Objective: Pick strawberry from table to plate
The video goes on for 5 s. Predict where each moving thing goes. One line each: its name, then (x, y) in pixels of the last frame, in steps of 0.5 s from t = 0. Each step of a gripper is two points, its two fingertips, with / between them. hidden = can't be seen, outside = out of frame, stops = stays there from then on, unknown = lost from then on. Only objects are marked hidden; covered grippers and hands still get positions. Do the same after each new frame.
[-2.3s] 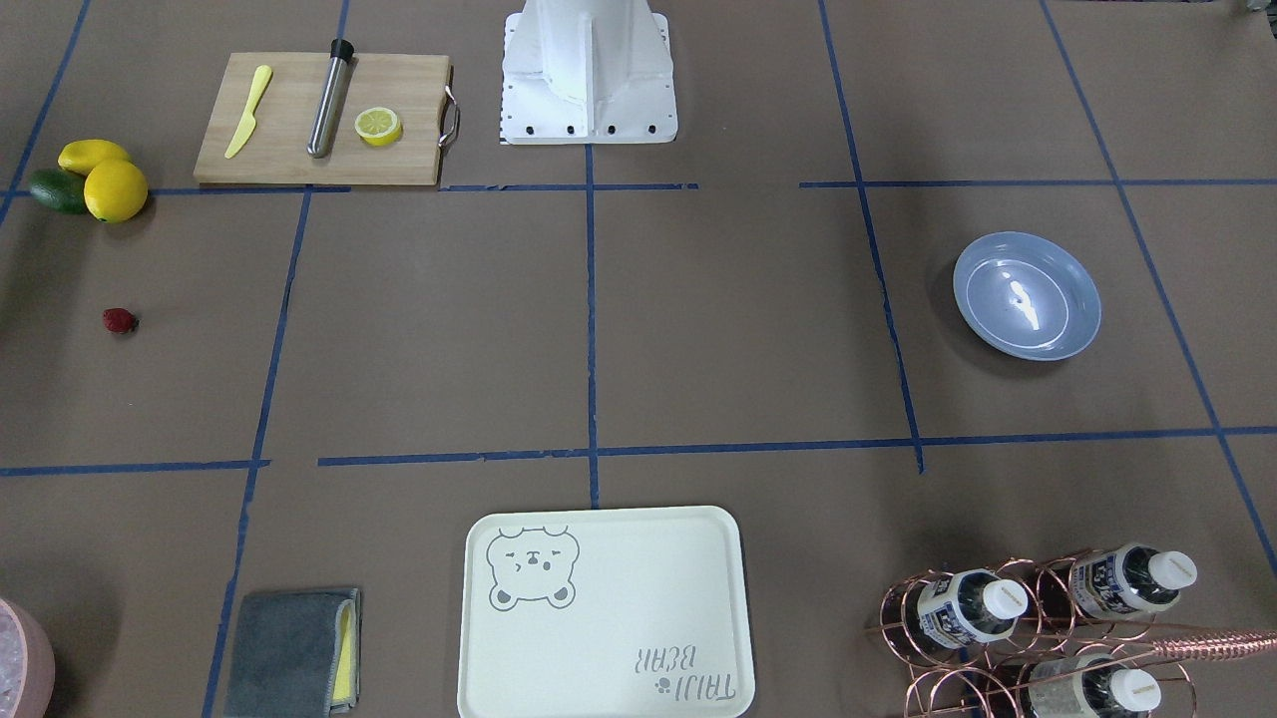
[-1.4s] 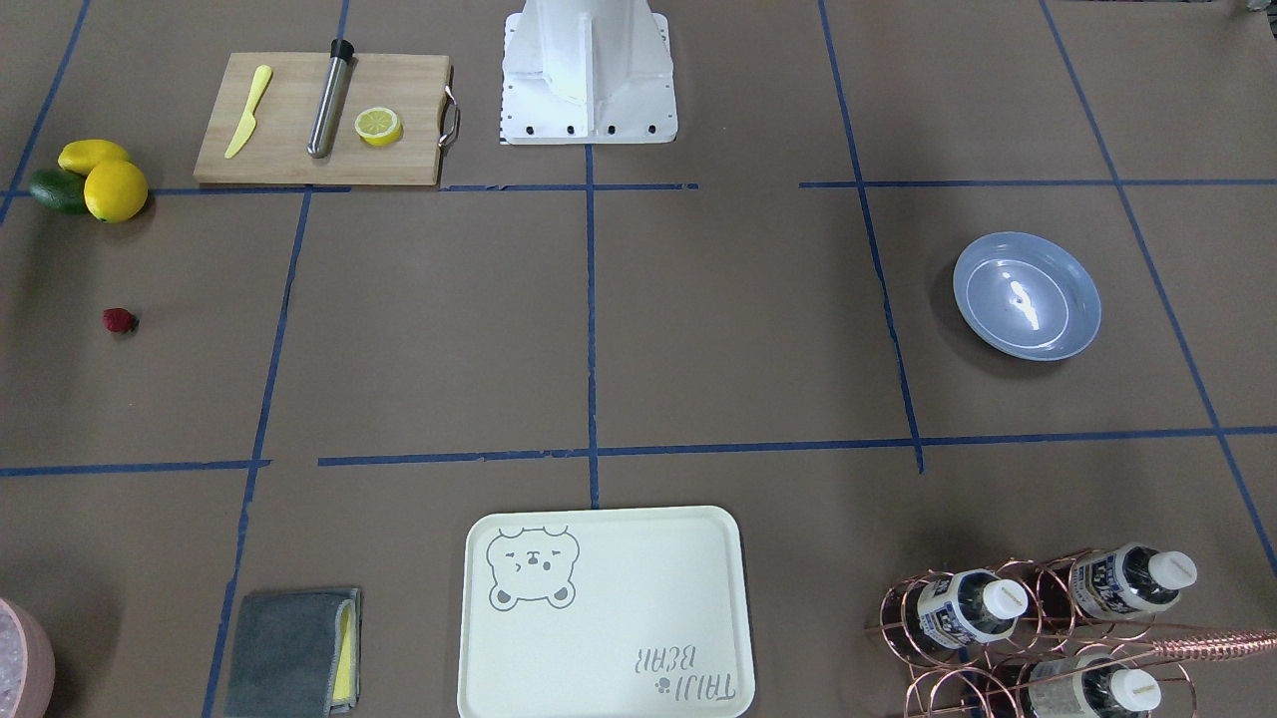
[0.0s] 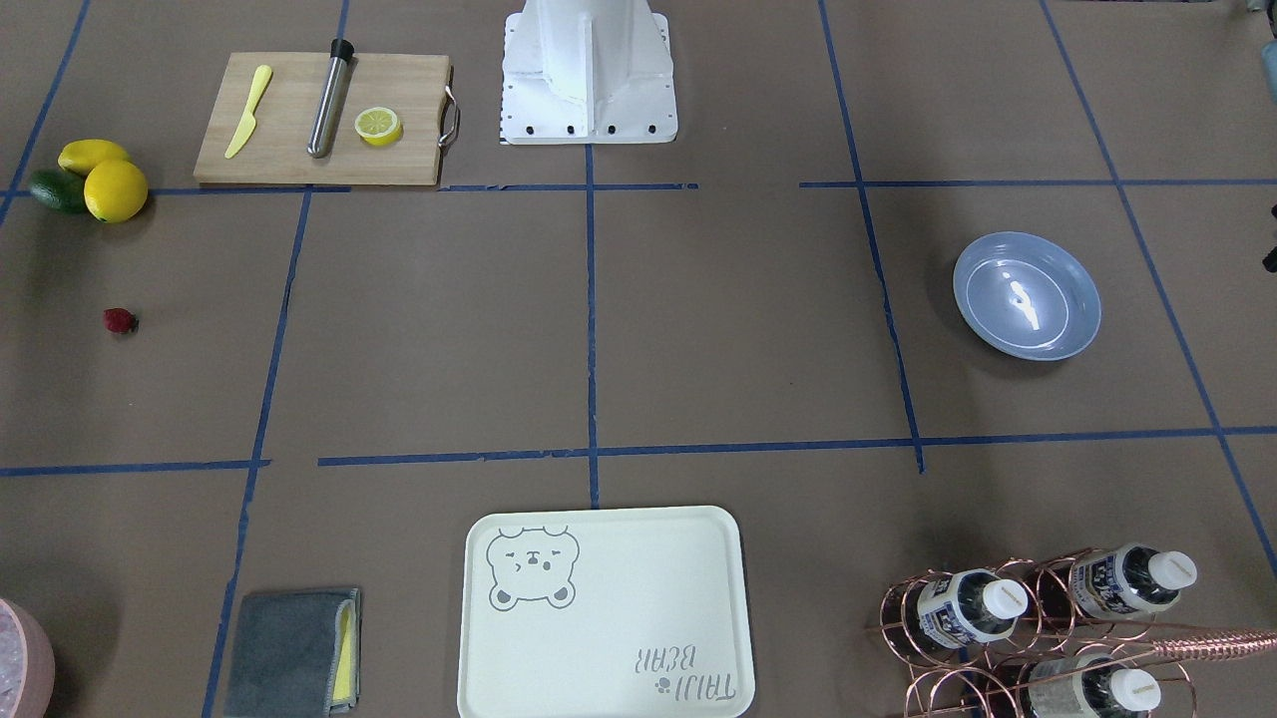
blue plate: (1026, 295) (1026, 295) (1026, 295) (1023, 293) (1004, 278) (959, 275) (823, 294) (642, 317) (600, 316) stops
robot's left gripper: outside/(1272, 272) (1236, 294)/(1169, 274) (1148, 304)/(1108, 296) (1117, 302)/(1082, 295) (1088, 298)/(1076, 295) (1033, 279)/(1031, 278) (907, 324)/(904, 324) (699, 330)/(697, 329) (668, 321)/(666, 321) (667, 318)/(664, 318) (684, 320)/(648, 313)

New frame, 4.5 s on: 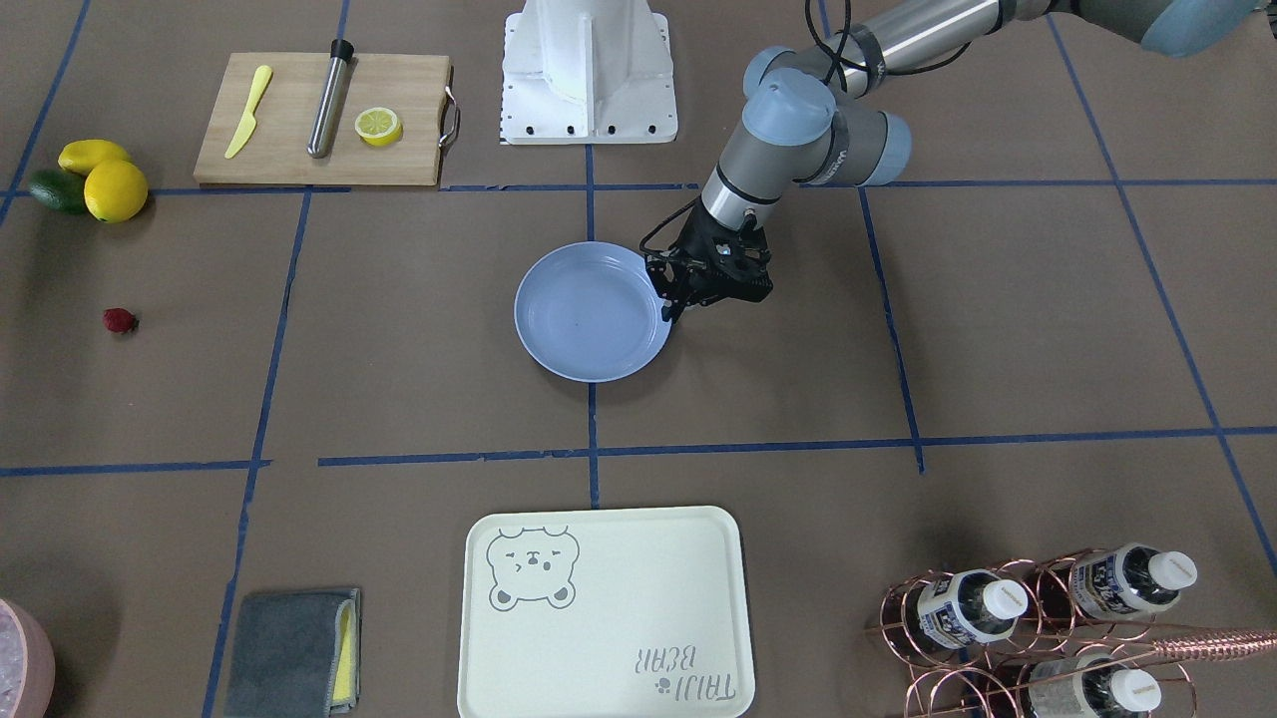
robot's left gripper: (667, 318)/(664, 318) (682, 320)/(650, 314) (771, 338)/(703, 316) (1084, 369)/(999, 340) outside outside outside stops
robot's right gripper: outside outside outside outside outside (55, 285)/outside (145, 285)/(60, 303) (145, 323)/(68, 340) (140, 323)/(67, 341) (152, 316)/(84, 335) (144, 322)/(99, 334)

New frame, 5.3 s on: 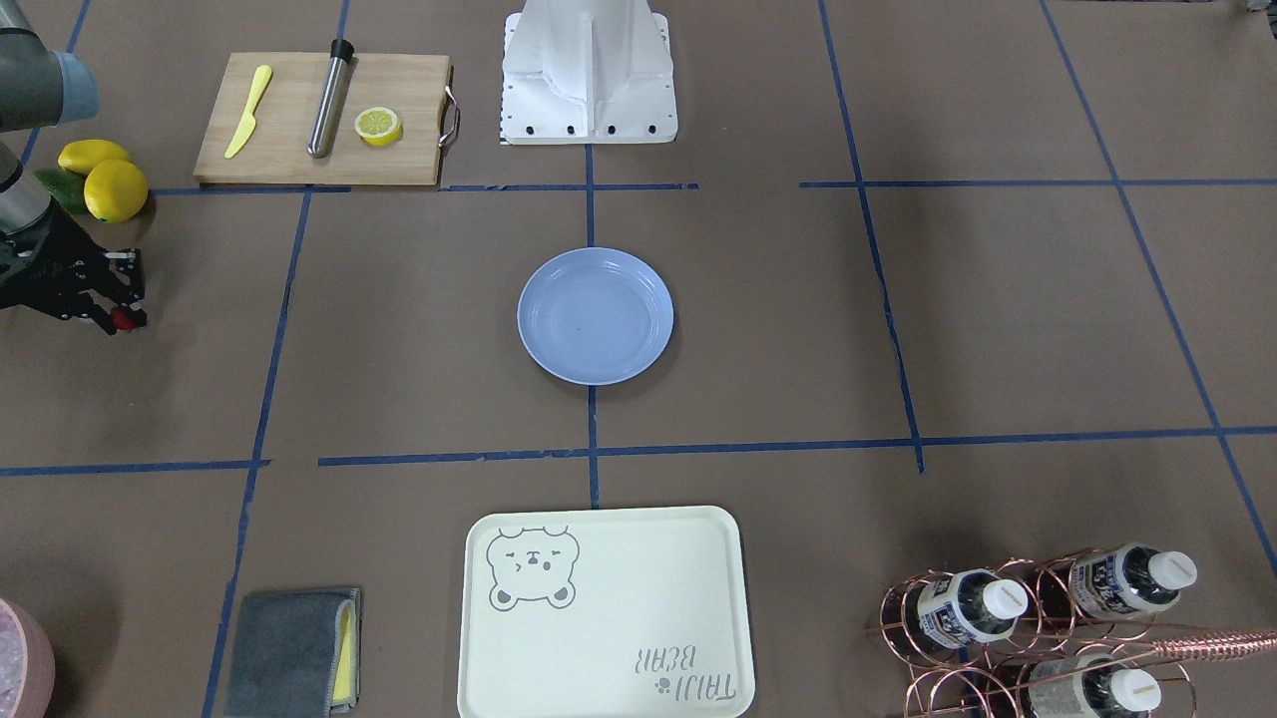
red strawberry: (124, 317) (223, 290) (439, 270) (543, 275) (597, 293) (594, 299) stops
robot's right gripper: (143, 323)/(118, 331) (240, 297)/(215, 305) (460, 276)/(434, 280) (603, 291)/(578, 292) (611, 303)/(588, 302) (604, 312)/(580, 311) (600, 316)/(577, 315) (609, 315)/(574, 313) (617, 312)/(543, 313) (363, 375)/(270, 392) outside

